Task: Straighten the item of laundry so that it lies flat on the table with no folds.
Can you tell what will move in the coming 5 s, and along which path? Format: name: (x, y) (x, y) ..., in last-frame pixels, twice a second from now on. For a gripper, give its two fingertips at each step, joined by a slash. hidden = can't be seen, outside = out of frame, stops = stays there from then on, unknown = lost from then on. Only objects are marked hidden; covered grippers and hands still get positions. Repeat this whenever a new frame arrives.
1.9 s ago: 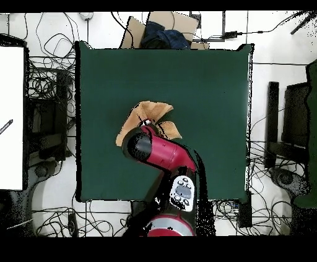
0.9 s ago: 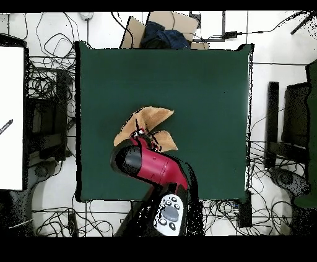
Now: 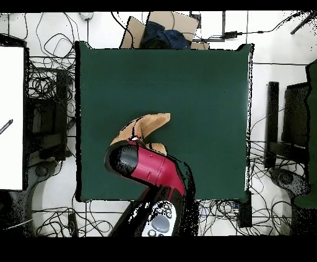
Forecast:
tan towel: (140, 137) (140, 137) (140, 136) (141, 135) (156, 130) (164, 129) (164, 129) (158, 126) (144, 123) (138, 122) (131, 119)
gripper: (145, 148)/(146, 148) (145, 145)/(145, 145) (143, 147)/(143, 147) (143, 146)/(143, 146) (166, 141)/(166, 141) (184, 142)/(184, 142) (178, 139)/(178, 139) (160, 135)/(160, 135) (141, 132)/(141, 132) (136, 128)/(136, 128) (130, 125)/(130, 126)

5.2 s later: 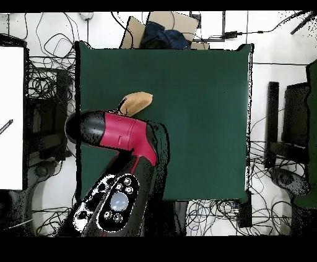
tan towel: (129, 119) (125, 117) (130, 116) (160, 120) (179, 128) (170, 131) (158, 129) (144, 127) (134, 123) (126, 115) (117, 105)
gripper: (127, 125)/(127, 125) (124, 123)/(124, 123) (130, 123)/(130, 123) (168, 128)/(169, 128) (187, 139)/(187, 140) (172, 138)/(172, 138) (159, 134)/(159, 134) (139, 130)/(139, 130) (130, 122)/(130, 122) (127, 113)/(127, 113) (121, 103)/(121, 104)

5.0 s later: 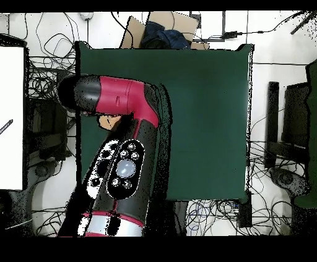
tan towel: (117, 105) (113, 100) (111, 98) (137, 100) (175, 109) (171, 107) (165, 103) (165, 103) (165, 104) (164, 109) (164, 110)
gripper: (120, 103)/(120, 103) (115, 97)/(115, 97) (112, 96)/(112, 96) (148, 100)/(148, 101) (186, 120)/(186, 120) (170, 120)/(173, 125) (162, 116)/(168, 125) (163, 116)/(168, 125) (164, 121)/(170, 130) (174, 133)/(180, 141) (178, 143)/(184, 151)

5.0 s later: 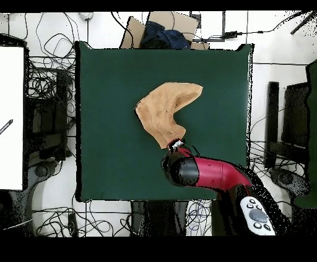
gripper: (178, 143)/(184, 150) (176, 141)/(182, 148) (171, 133)/(175, 138) (164, 134)/(164, 134) (161, 133)/(161, 133) (164, 132)/(164, 132) (159, 128)/(159, 128) (152, 125)/(152, 125) (154, 127)/(154, 127) (151, 129)/(151, 129) (140, 122)/(140, 122)

